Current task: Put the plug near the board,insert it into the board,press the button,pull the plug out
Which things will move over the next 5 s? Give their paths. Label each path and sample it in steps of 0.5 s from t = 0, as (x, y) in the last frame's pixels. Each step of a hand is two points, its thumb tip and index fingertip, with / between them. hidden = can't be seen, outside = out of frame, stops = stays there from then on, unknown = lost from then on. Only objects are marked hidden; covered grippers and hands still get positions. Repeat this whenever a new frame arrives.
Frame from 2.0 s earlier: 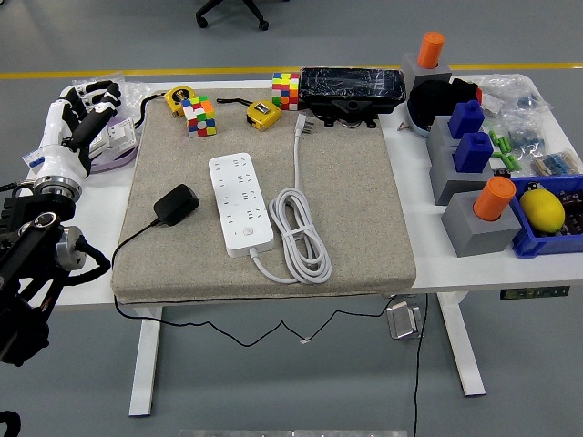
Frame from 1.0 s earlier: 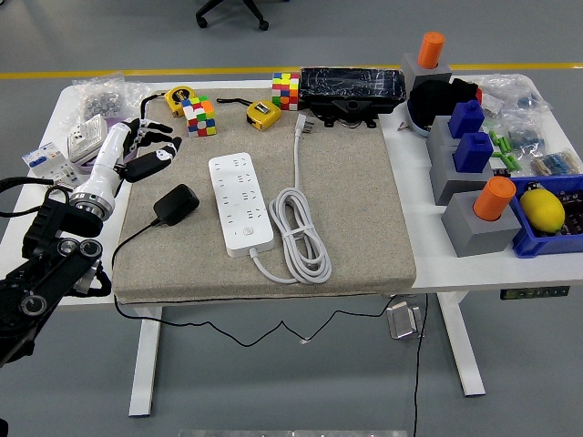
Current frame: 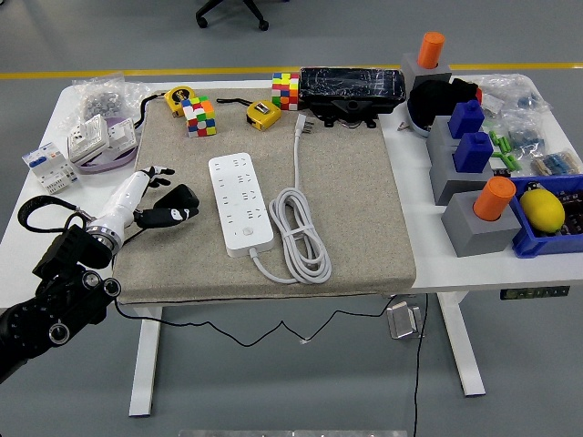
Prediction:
black power adapter plug: (176, 205) (176, 205) (181, 198) (197, 189) (211, 190) (211, 195) (209, 197) stops
white and black robot hand: (198, 211)/(174, 171) (187, 213)/(175, 187) (191, 206)/(179, 181) (204, 199)/(195, 172) (216, 200)/(210, 172) (217, 206)/(212, 177) (216, 208)/(211, 179) (215, 212)/(211, 181) (219, 213)/(213, 170) (222, 219)/(209, 170) (227, 224)/(212, 183)
human hand: outside outside outside outside (12, 1)/(13, 9) outside (260, 91)/(253, 117) (263, 125)/(253, 151) (259, 150)/(253, 174) stops

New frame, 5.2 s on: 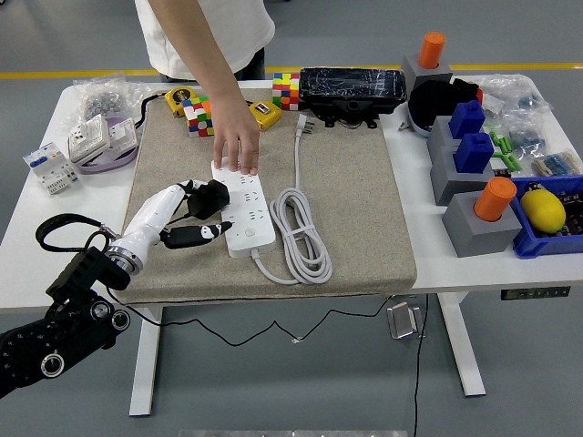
white and black robot hand: (231, 224)/(216, 188) (245, 220)/(231, 187) (261, 225)/(251, 190) (265, 218)/(255, 186) (269, 226)/(260, 196) (257, 255)/(258, 217) (245, 269)/(252, 228) (247, 266)/(254, 227) (251, 227)/(253, 197) (222, 153)/(217, 140) (165, 121)/(161, 116)

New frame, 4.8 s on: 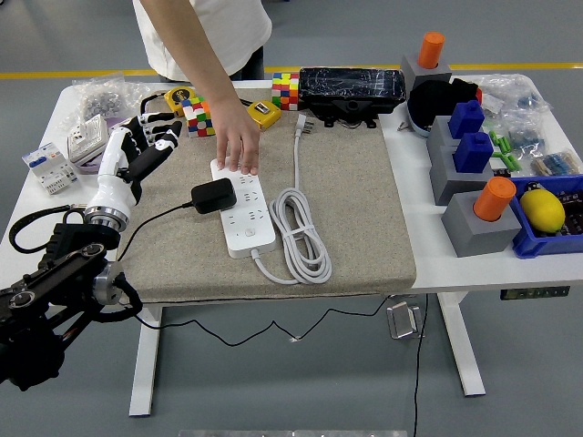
black power adapter plug: (213, 196) (213, 196) (213, 196) (213, 196) (213, 196) (213, 196) (214, 196) (217, 189) (178, 188) (176, 203) (175, 205)
white and black robot hand: (179, 123)/(174, 115) (146, 119)/(141, 117) (129, 121)/(124, 121) (138, 126)/(135, 124) (199, 170)/(185, 149) (230, 204)/(213, 166) (227, 208)/(214, 178) (229, 199)/(217, 170) (191, 197)/(179, 169) (189, 212)/(177, 184) (179, 172)/(152, 141)

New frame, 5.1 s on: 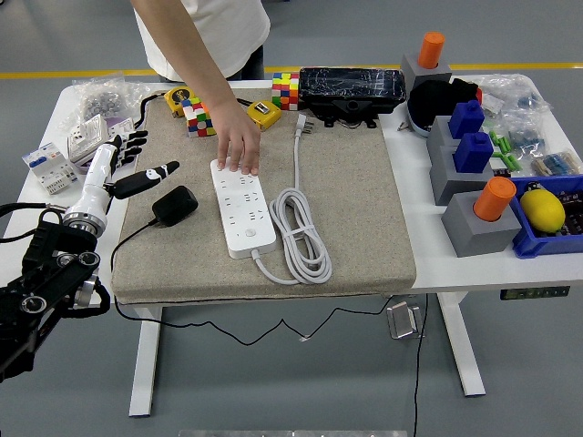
white and black robot hand: (178, 164)/(148, 133) (129, 140)/(115, 134) (114, 133)/(103, 133) (110, 131)/(99, 131) (109, 129)/(99, 130) (111, 129)/(104, 132) (116, 134)/(109, 137) (119, 133)/(111, 135) (118, 130)/(110, 133) (117, 133)/(109, 137) (117, 138)/(110, 141)
human hand: (257, 152)/(254, 175) (257, 152)/(254, 175) (215, 95)/(218, 113) (169, 16)/(170, 32) (194, 27)/(179, 48) outside outside outside outside outside outside

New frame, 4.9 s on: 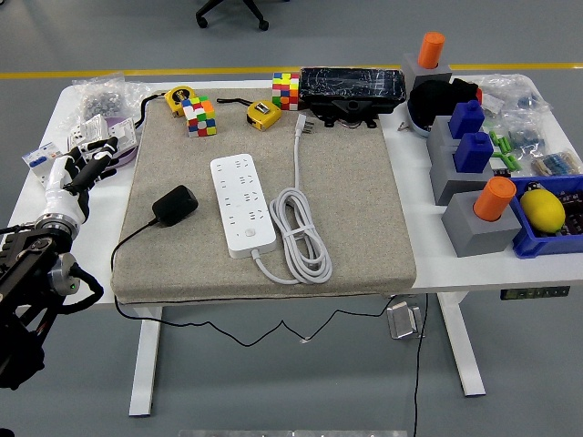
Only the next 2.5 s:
white and black robot hand: (116, 138)/(108, 142) (125, 137)/(118, 139) (125, 133)/(118, 136) (126, 129)/(119, 133) stops

